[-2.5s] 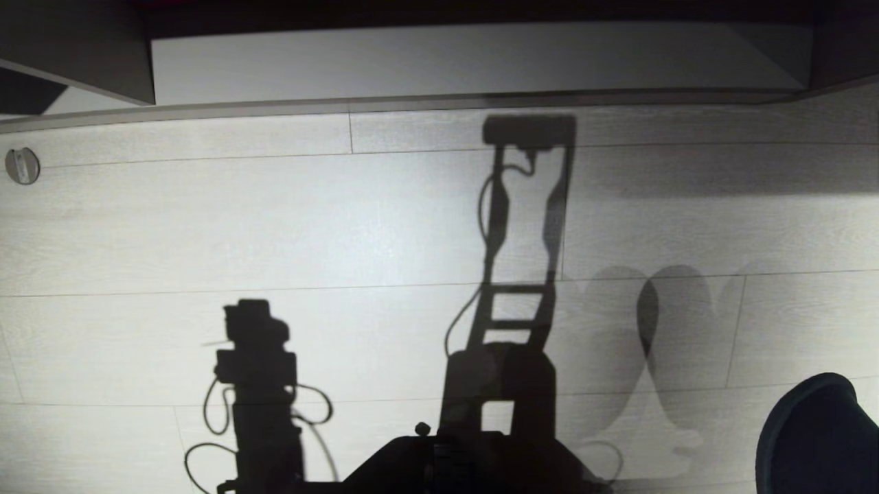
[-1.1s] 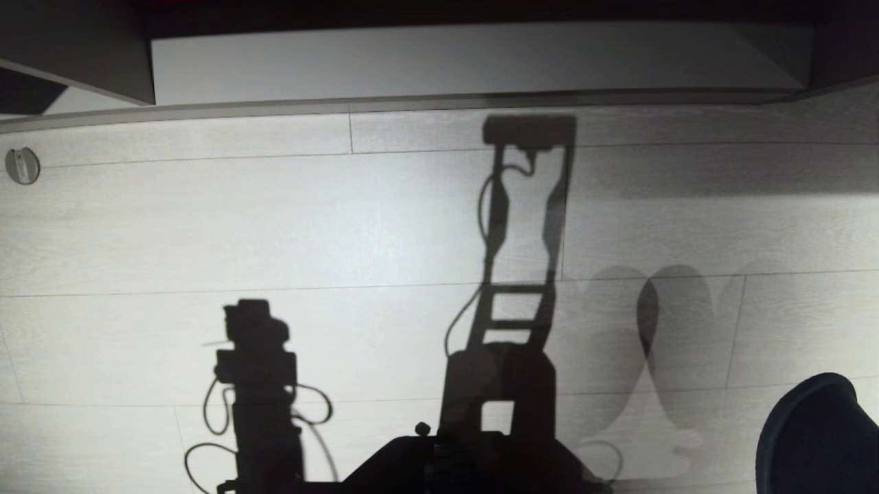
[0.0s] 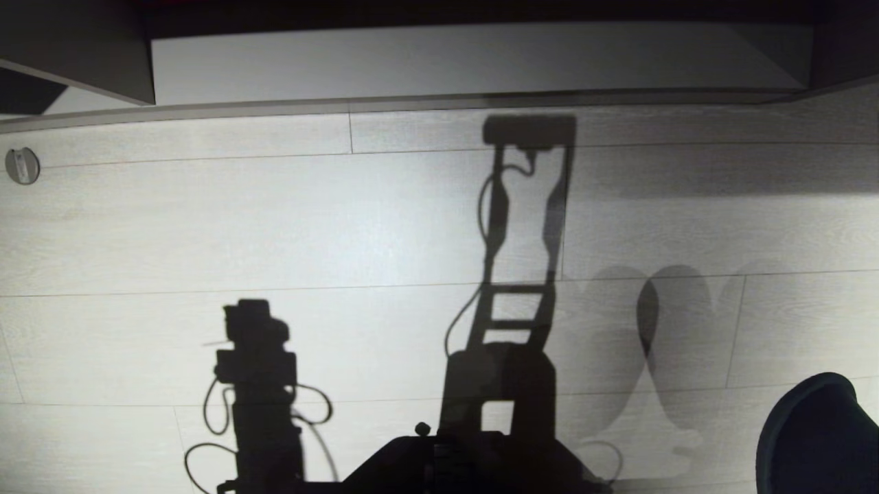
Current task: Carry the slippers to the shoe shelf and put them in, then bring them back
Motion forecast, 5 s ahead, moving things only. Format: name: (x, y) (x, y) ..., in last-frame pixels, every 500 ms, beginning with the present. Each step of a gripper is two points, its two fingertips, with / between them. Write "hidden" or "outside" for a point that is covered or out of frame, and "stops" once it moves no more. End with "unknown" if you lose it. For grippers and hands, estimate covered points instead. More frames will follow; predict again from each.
dark blue-grey slipper: (823, 449) (816, 440) (813, 387) (777, 244) (741, 133) (683, 84) (635, 50) (628, 46) (629, 43) stops
dark blue-grey slipper: hidden hidden (871, 309) (856, 225) (831, 133) (764, 89) (707, 60) (698, 56) (699, 54) stops
robot's right gripper: outside outside outside (804, 259)/(807, 259) (789, 124)/(791, 124) (737, 23)/(740, 23) (693, 0)/(696, 0) outside outside outside outside

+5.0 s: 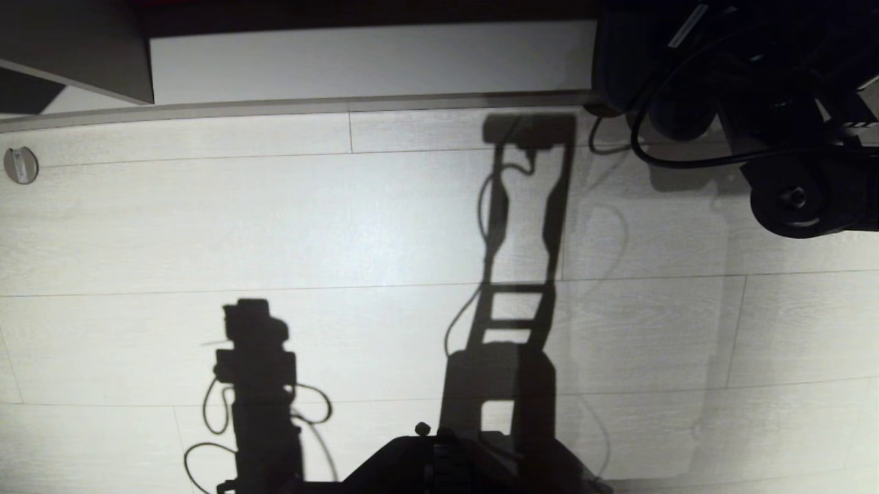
robot's right gripper: outside outside outside outside (662, 21)/(748, 33) (700, 23)/(794, 38) (792, 66)/(842, 70) outside outside outside outside

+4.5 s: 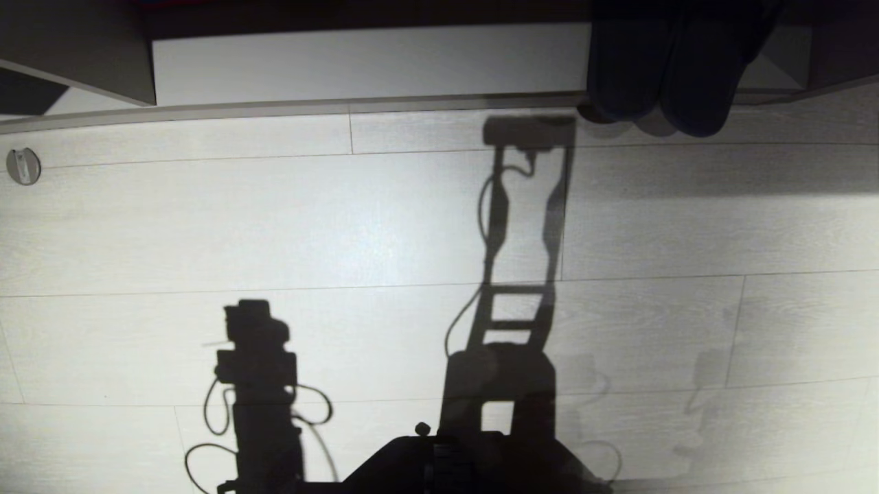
robot's right gripper: outside outside outside (830, 276)/(832, 276) (779, 229)/(782, 229) (749, 174)/(751, 174) (738, 143)/(741, 143) (721, 122)/(723, 121) (712, 94)/(714, 94) (712, 69)/(714, 69) (708, 49)/(711, 49)

